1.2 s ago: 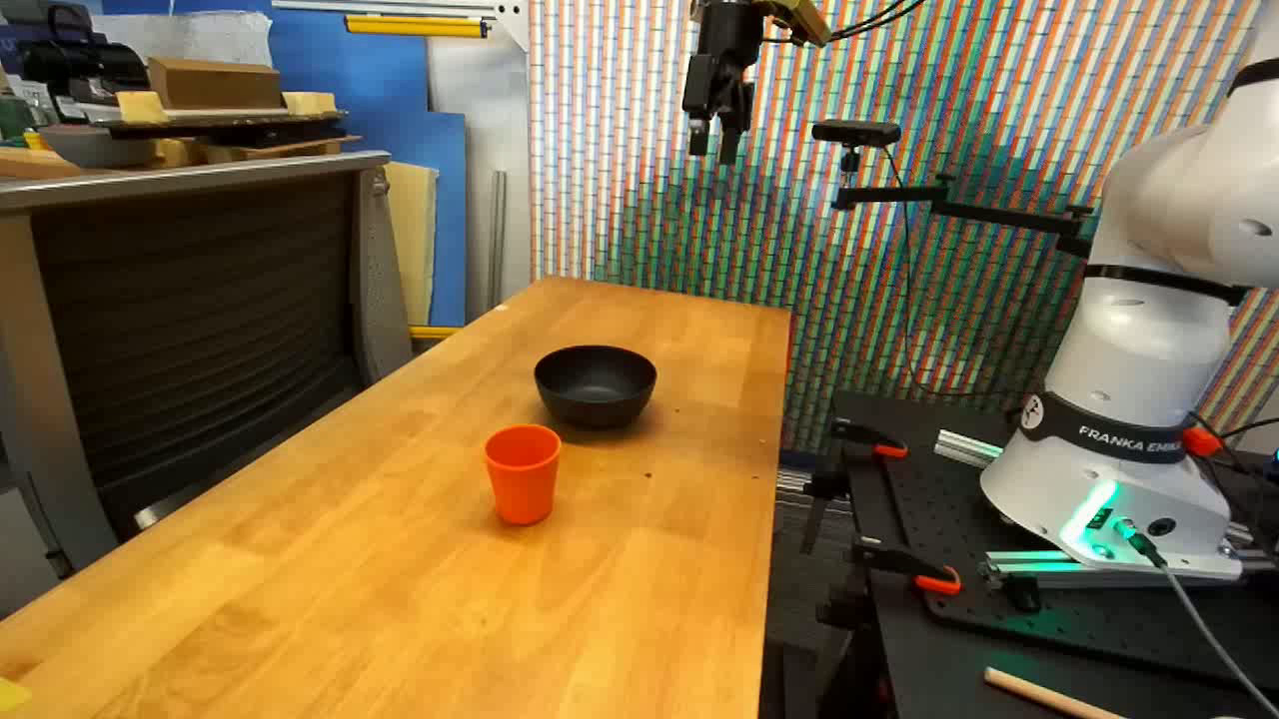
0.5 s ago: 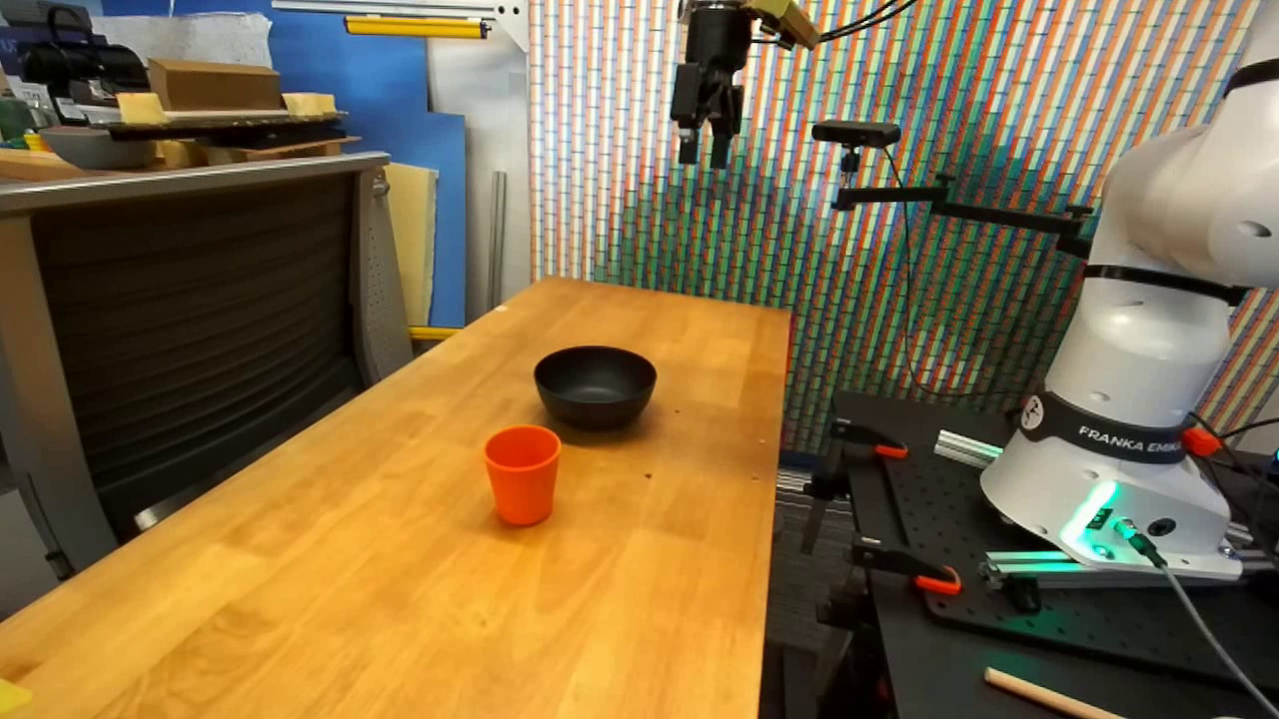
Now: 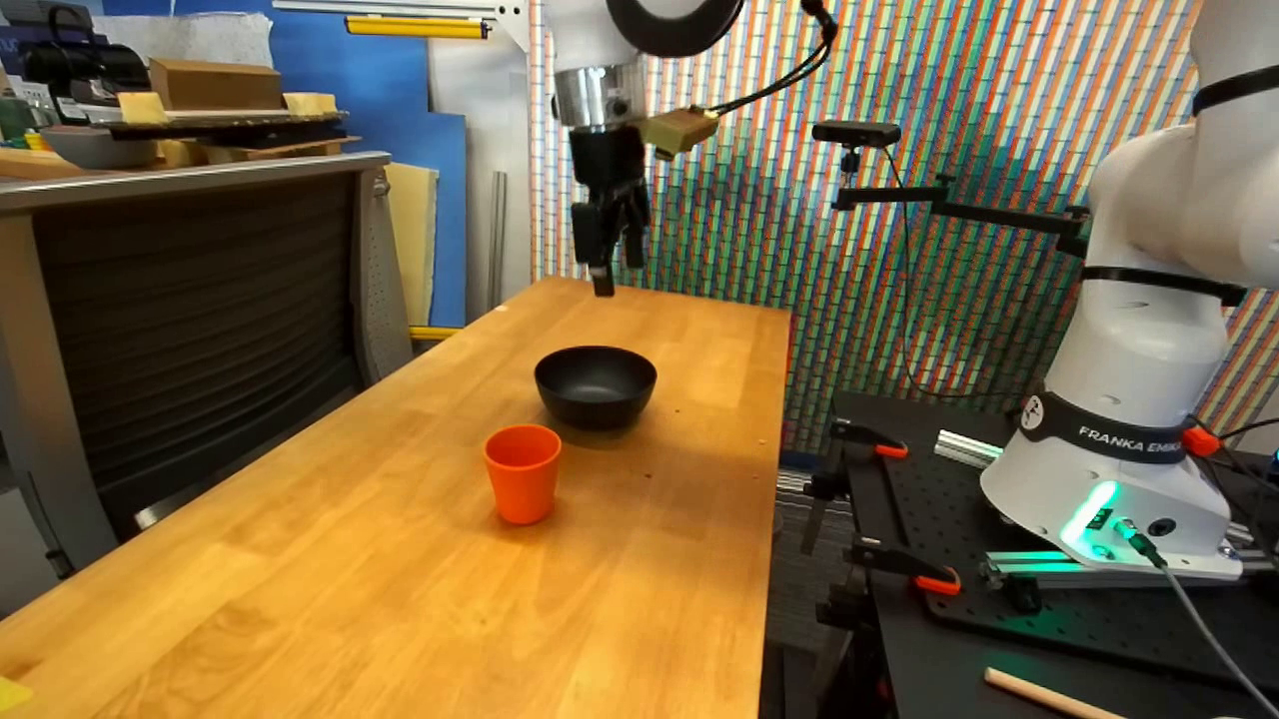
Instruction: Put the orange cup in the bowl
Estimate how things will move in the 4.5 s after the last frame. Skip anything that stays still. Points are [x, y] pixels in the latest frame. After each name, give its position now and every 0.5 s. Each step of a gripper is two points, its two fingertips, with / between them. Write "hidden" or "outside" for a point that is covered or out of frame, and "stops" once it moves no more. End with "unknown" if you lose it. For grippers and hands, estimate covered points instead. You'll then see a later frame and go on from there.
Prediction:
orange cup: [524, 473] [524, 473] [524, 473] [538, 462] [548, 439] [587, 379] [626, 320] [614, 341] [602, 361] [594, 375]
gripper: [635, 267]/[607, 294] [580, 365]/[557, 414] [543, 391]/[519, 440] [573, 444]/[563, 462] [570, 425]/[568, 427] [605, 288]/[603, 290] [646, 313]/[644, 314] [618, 357]/[616, 359] [609, 358]/[590, 368] [604, 239]/[560, 254]

